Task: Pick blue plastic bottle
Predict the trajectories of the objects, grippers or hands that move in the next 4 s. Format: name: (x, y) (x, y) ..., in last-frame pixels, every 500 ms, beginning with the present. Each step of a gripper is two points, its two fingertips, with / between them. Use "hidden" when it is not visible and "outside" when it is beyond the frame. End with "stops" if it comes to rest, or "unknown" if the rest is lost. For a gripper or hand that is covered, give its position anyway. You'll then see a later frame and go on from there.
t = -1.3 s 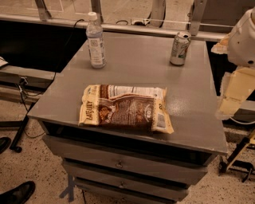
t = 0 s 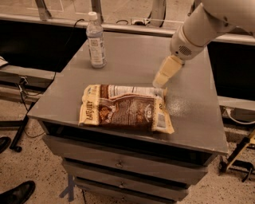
clear blue plastic bottle: (96, 42) (96, 42) (96, 42) (96, 42) (96, 42) (95, 42) (93, 43) (102, 34) (118, 18)
robot gripper: (156, 86)/(159, 75) (135, 72)/(139, 62) (114, 57)/(118, 49) (100, 53)/(106, 44) (85, 51)/(93, 41) (80, 48)/(88, 40) (81, 45)/(86, 40) (90, 35)/(95, 30) (107, 20)/(111, 14)

